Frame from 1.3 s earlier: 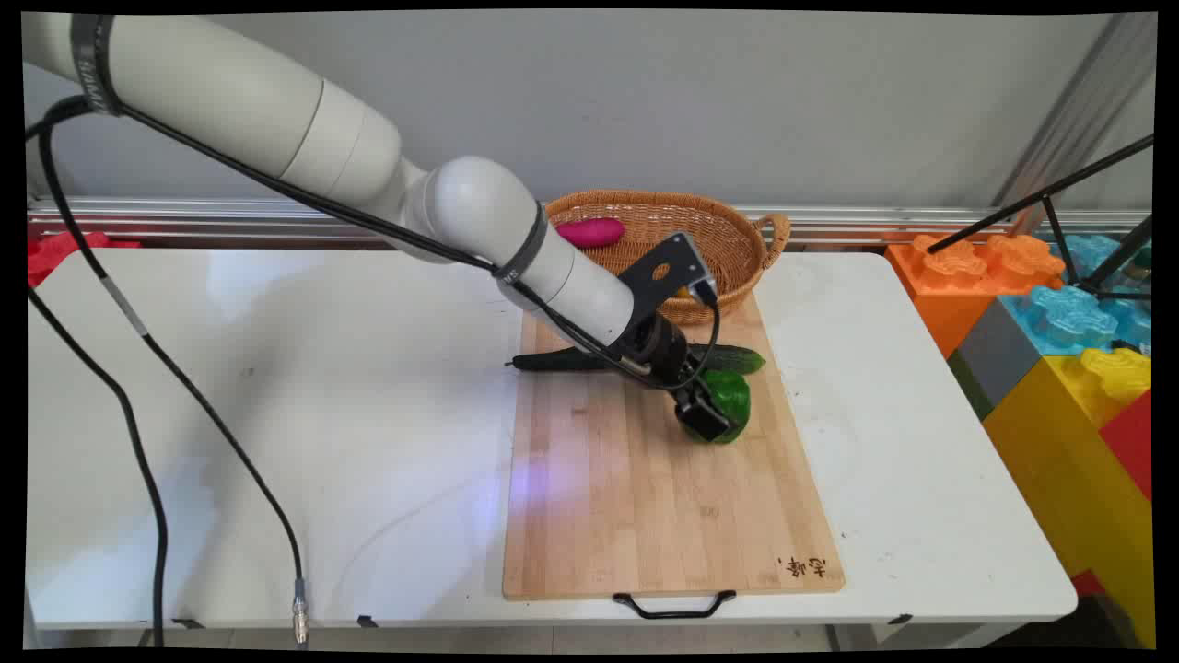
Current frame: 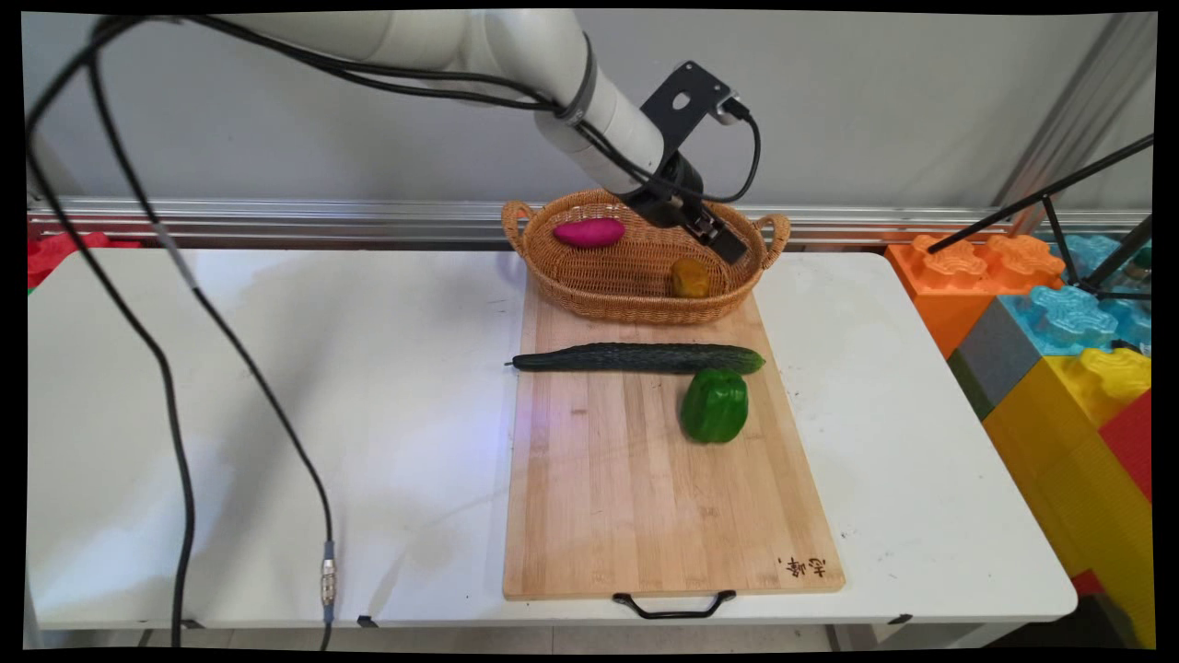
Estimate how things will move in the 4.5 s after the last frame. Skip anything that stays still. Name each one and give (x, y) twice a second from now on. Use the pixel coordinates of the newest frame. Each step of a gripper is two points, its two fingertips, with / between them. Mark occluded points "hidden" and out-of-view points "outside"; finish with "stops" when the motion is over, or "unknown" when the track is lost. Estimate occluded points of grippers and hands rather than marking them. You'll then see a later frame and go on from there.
yellow-brown potato: (689, 280) (689, 280) (689, 280) (689, 280) (688, 279) (688, 264) (684, 251) (644, 303) (604, 354) (582, 381)
black robot gripper: (739, 256)/(720, 238) (734, 253)/(713, 236) (728, 262)/(701, 245) (721, 277)/(689, 261) (713, 285)/(681, 270) (710, 270)/(684, 257) (705, 258)/(682, 243) (662, 314)/(644, 293) (618, 370)/(605, 343) (595, 400)/(584, 370)

